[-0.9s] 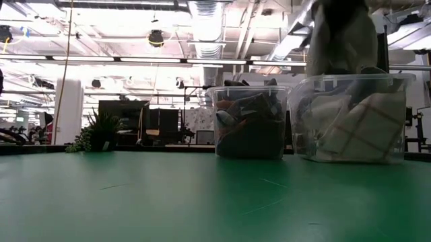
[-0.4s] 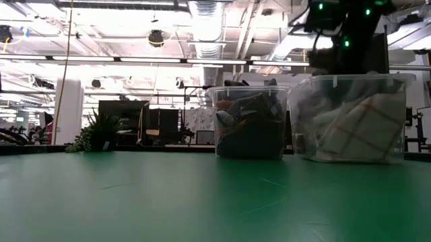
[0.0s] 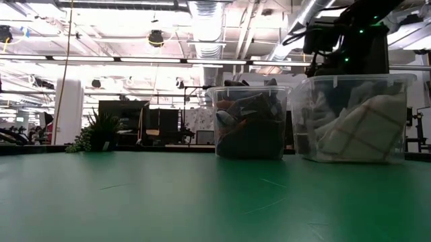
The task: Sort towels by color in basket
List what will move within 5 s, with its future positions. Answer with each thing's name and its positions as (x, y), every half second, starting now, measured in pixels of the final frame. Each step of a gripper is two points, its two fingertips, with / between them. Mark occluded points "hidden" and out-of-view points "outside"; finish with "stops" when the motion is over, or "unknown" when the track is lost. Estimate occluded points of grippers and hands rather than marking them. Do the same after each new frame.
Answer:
beige knit towel: (343, 97) (345, 85) (347, 76) (347, 89) (349, 90) (350, 91) (361, 91) (373, 89) stops
clear plastic bin of light towels: (352, 118) (352, 118) (352, 118) (352, 118) (352, 118) (352, 118) (364, 119) (375, 119) stops
robot's left gripper: outside outside outside outside outside outside outside outside outside (150, 21)/outside (137, 57)/(139, 42)
robot's right gripper: (335, 126)/(336, 126) (339, 96)/(343, 99) (332, 49)/(336, 56) (328, 70)/(332, 70) (343, 119)/(341, 113) (318, 73)/(322, 68) (336, 125)/(332, 116) (316, 58)/(324, 56) outside/(318, 11) outside outside/(345, 17)

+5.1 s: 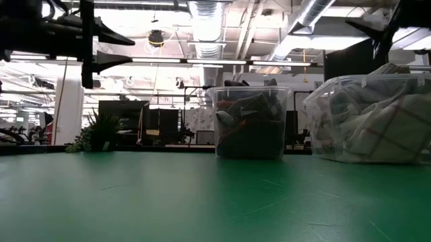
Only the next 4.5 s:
robot's left gripper: (135, 57)/(137, 44) (130, 72)/(131, 68) (126, 97)/(126, 96) (122, 106)/(122, 106) stops
robot's right gripper: outside/(344, 20) outside/(343, 28) (350, 9)/(341, 33) (340, 55)/(335, 70) stops

